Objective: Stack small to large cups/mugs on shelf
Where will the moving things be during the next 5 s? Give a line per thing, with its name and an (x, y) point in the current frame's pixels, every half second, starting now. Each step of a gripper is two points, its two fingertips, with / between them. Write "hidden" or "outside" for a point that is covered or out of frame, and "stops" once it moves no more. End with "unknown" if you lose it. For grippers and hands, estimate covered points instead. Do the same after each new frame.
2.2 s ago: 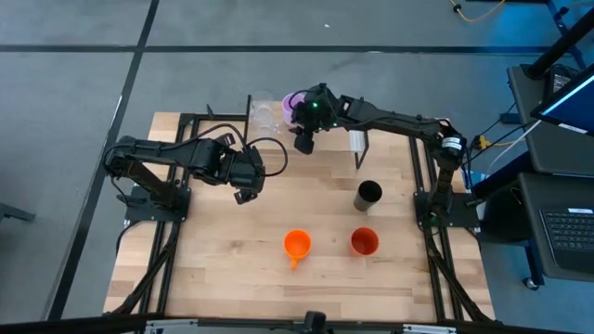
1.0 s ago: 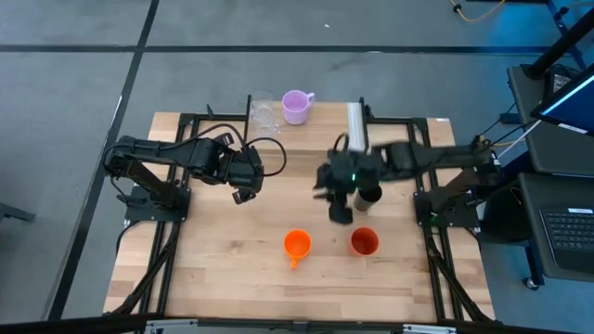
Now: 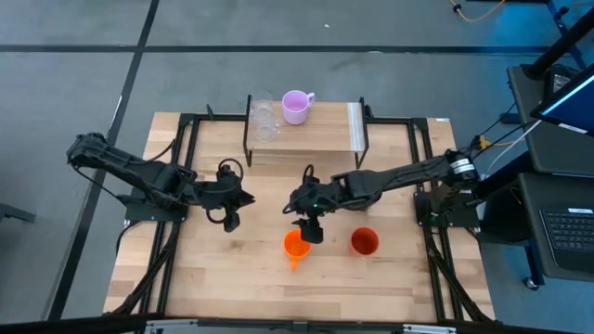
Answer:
orange mug: (297, 246) (297, 246) (297, 246) (299, 244) (303, 237) (307, 235) (309, 239) (312, 243) (312, 244) (311, 243) (310, 233)
robot's right gripper: (293, 224)/(293, 208) (295, 239)/(294, 222) (296, 240)/(298, 225) (301, 234)/(304, 225) (294, 226)/(294, 225) (300, 238)/(300, 238) (302, 240)/(299, 238) (304, 239)/(297, 230) (306, 231)/(306, 221) (312, 236)/(313, 226) (313, 236)/(314, 226)

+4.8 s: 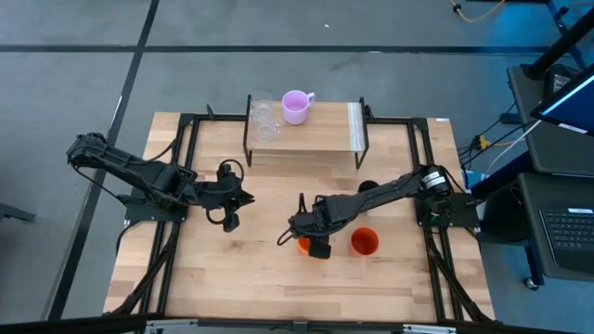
orange mug: (311, 243) (308, 218) (305, 193) (305, 171) (310, 154) (315, 137) (316, 133) (316, 133) (315, 133) (310, 133) (306, 133)
robot's right gripper: (316, 236)/(317, 226) (312, 231)/(312, 228) (303, 208)/(303, 207) (303, 141)/(303, 140) (302, 128)/(302, 128) (308, 124)/(308, 122) (311, 124)/(309, 117) (312, 120)/(310, 113) (336, 121)/(337, 114) (339, 134)/(340, 128) (319, 131)/(320, 125)

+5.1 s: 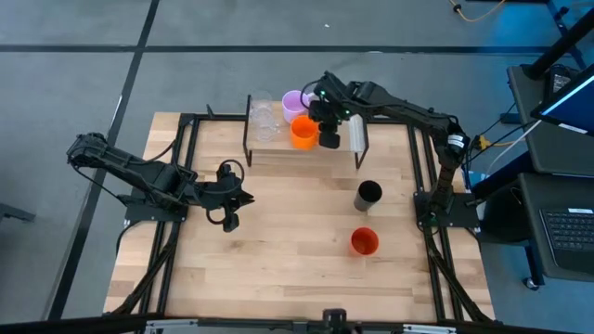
robot's right gripper: (316, 128)/(317, 122) (310, 122)/(311, 116) (337, 131)/(338, 126) (313, 163)/(314, 157) (303, 154)/(304, 149) (289, 163)/(290, 159) (283, 150)/(284, 146) (286, 145)/(287, 141) (307, 145)/(307, 139) (367, 172)/(368, 167) (369, 177)/(371, 172)

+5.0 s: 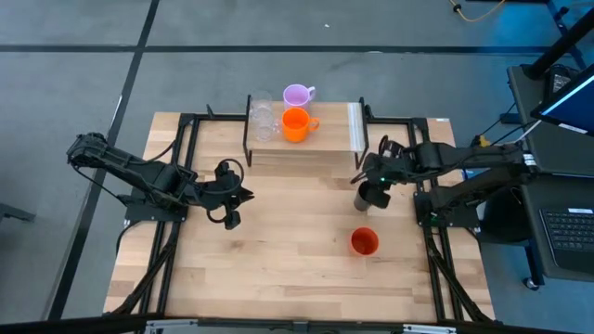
black cup: (368, 195) (368, 195) (368, 195) (366, 192) (356, 177) (349, 116) (342, 96) (341, 106) stops
robot's right gripper: (369, 177)/(371, 172) (367, 168)/(373, 155) (370, 184)/(374, 171) (368, 189)/(371, 178) (365, 172)/(365, 172) (365, 96)/(365, 96) (350, 77)/(350, 77) (347, 93)/(347, 93) (346, 93)/(348, 91) (353, 78)/(356, 73) (381, 126)/(383, 121)

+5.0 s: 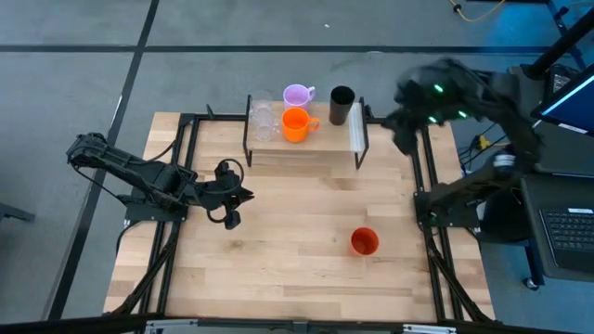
red cup: (364, 242) (364, 242) (364, 242) (364, 242) (364, 242) (364, 242) (364, 242) (364, 242) (362, 237) (346, 171) (340, 140)
robot's right gripper: (381, 126)/(383, 121) (398, 163)/(400, 159) (379, 197)/(381, 194) (368, 201)/(369, 198) (361, 204)/(363, 195) (364, 222)/(366, 211) (364, 232)/(365, 220) (361, 236)/(363, 224) (362, 231)/(362, 230) (346, 166)/(346, 165) (348, 131)/(348, 131)

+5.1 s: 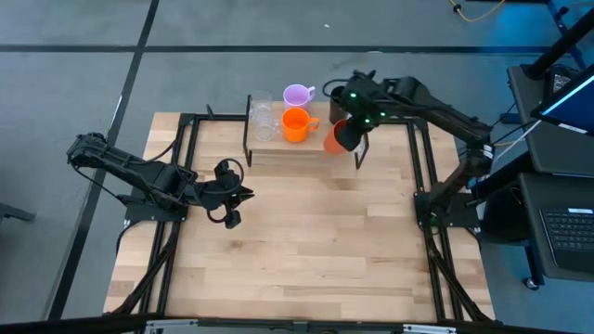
robot's left gripper: (253, 193)/(254, 195) (253, 193)/(254, 195) (253, 193)/(254, 195) (253, 193)/(254, 195) (253, 193)/(254, 196) (253, 193)/(254, 195) (252, 190)/(253, 193) (249, 185)/(250, 187) (236, 164)/(237, 167) (236, 183)/(236, 186) (239, 182)/(240, 185)
robot's right gripper: (347, 131)/(347, 131) (348, 126)/(348, 126) (349, 123)/(352, 120) (344, 113)/(352, 107) (352, 89)/(360, 83) (358, 99)/(365, 92) (373, 134)/(380, 126) (363, 165)/(368, 157) (355, 184)/(356, 174) (362, 188)/(363, 177) (364, 190)/(365, 179)

